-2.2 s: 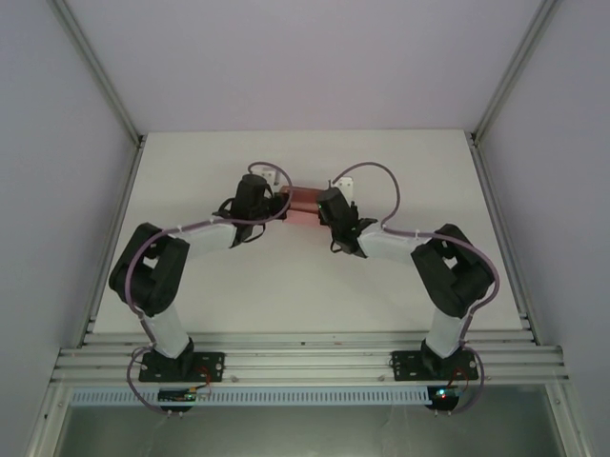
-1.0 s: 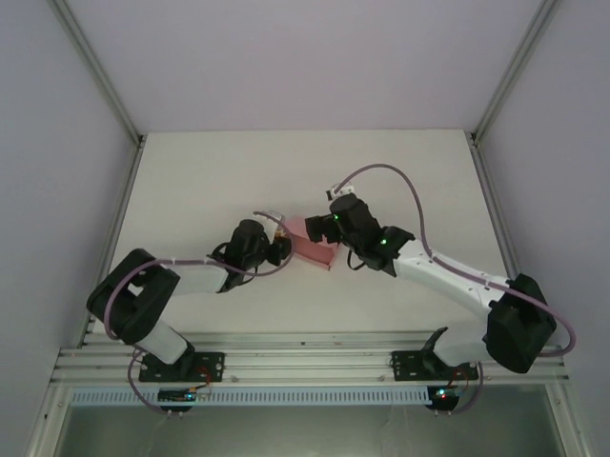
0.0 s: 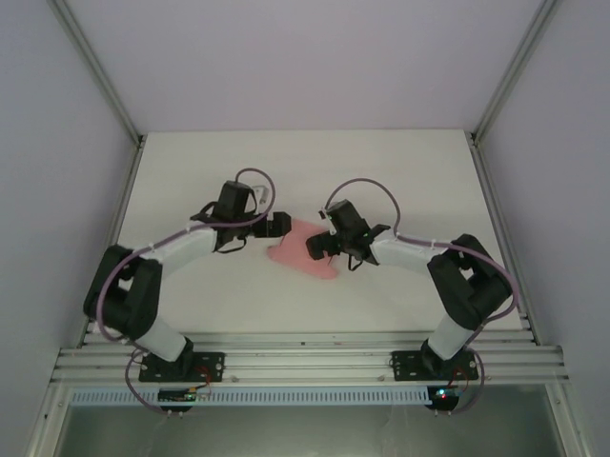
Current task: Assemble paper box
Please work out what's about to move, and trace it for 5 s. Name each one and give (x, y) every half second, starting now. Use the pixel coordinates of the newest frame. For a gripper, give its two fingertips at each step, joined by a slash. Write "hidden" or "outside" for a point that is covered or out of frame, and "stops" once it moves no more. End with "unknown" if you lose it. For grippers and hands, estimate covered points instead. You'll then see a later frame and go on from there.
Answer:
pink paper box: (305, 248) (305, 247) (305, 246) (302, 245) (302, 242) (314, 231) (323, 226) (325, 227) (324, 231) (307, 241) (304, 247)
robot's left gripper: (262, 220)/(289, 220) (283, 228)/(293, 227) (284, 226)/(284, 226) (282, 226)/(282, 226) (279, 226)/(282, 225) (279, 196)/(298, 213) (295, 215)/(304, 250) (298, 220)/(303, 241) (297, 225)/(300, 240) (279, 237)/(282, 250) (281, 245)/(283, 256)
robot's right gripper: (312, 244)/(340, 233) (312, 243)/(339, 232) (328, 224)/(357, 224) (315, 233)/(338, 242) (314, 228)/(321, 235) (330, 216)/(336, 225) (339, 218)/(344, 231) (334, 216)/(339, 232) (357, 197)/(364, 226) (351, 214)/(370, 203) (330, 233)/(341, 217)

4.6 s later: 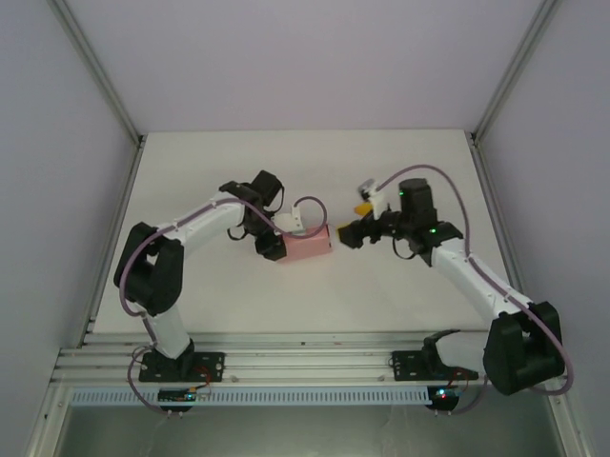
robot's left gripper: (280, 240)/(283, 252) (281, 245)/(283, 256) (282, 242)/(285, 253) (285, 240)/(288, 251) (285, 237)/(289, 251) (274, 210)/(291, 239) (269, 233)/(279, 241) (273, 235)/(273, 235) (279, 231)/(279, 231) stops
robot's right gripper: (337, 227)/(355, 208) (328, 231)/(337, 218) (328, 224)/(329, 223) (330, 224)/(330, 224) (328, 222)/(328, 221) (328, 222)/(329, 222) (328, 224)/(329, 224) (329, 226)/(329, 226) stops

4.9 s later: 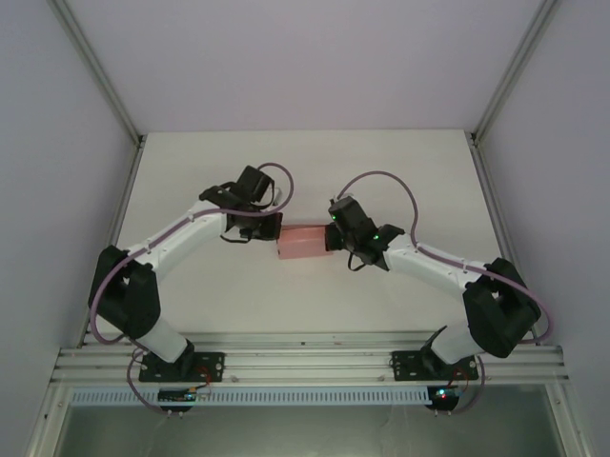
robot's left gripper: (277, 231)/(277, 231) (274, 230)/(274, 230) (277, 236)/(277, 236) (278, 236)/(278, 236) (274, 236)/(285, 240) (259, 218)/(291, 222) (268, 230)/(292, 229) (285, 232)/(286, 232) (277, 229)/(288, 228) (230, 194)/(260, 190) (190, 218)/(221, 209)
robot's right gripper: (331, 230)/(332, 229) (330, 230)/(331, 230) (331, 231)/(332, 231) (316, 240)/(337, 234) (325, 224)/(351, 222) (336, 222)/(361, 224) (336, 231)/(359, 232) (335, 235)/(345, 236) (333, 229)/(344, 229) (320, 208)/(344, 195) (306, 246)/(307, 215)

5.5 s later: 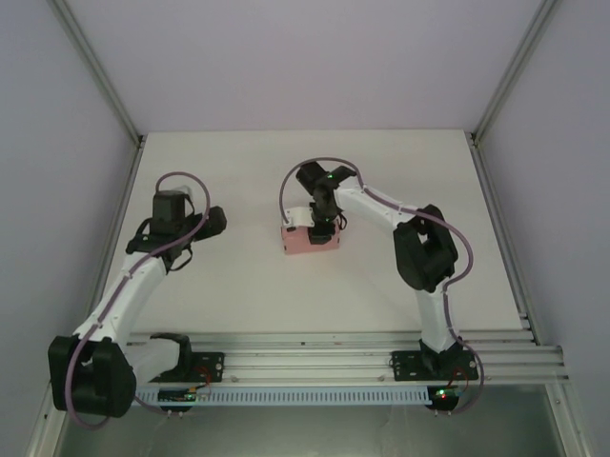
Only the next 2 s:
pink paper box: (311, 237) (313, 228) (315, 218) stops
robot's left gripper: (183, 222)/(216, 212) (181, 222)/(214, 213) (181, 221)/(214, 212) (176, 222)/(210, 219) (171, 220)/(203, 218)
robot's right gripper: (312, 239)/(311, 229) (313, 210)/(314, 198) (314, 247)/(313, 214) (383, 210)/(416, 198) (398, 226)/(428, 224)

